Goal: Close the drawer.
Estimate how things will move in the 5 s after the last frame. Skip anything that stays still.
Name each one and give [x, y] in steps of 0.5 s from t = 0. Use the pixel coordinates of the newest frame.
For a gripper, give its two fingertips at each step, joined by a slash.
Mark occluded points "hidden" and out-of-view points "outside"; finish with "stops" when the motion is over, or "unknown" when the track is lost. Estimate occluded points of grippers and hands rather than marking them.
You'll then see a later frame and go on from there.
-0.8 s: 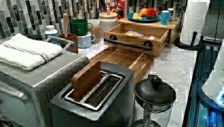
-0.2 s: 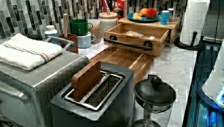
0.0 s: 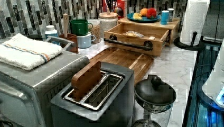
wooden drawer with black handle: [137, 39] [137, 39] [137, 39] [137, 39] [137, 39] [137, 39] [137, 39] [137, 38] [139, 36] [142, 34] [144, 32]
black robot gripper: [110, 12]/[113, 11] [103, 13]/[117, 11] [108, 22]/[116, 21] [112, 34]/[113, 33] [102, 43]/[103, 42] [120, 57]/[122, 57] [129, 58]/[130, 58] [132, 55]/[133, 54] [132, 51]/[134, 51] [133, 47]/[134, 47] [134, 44]/[136, 43]

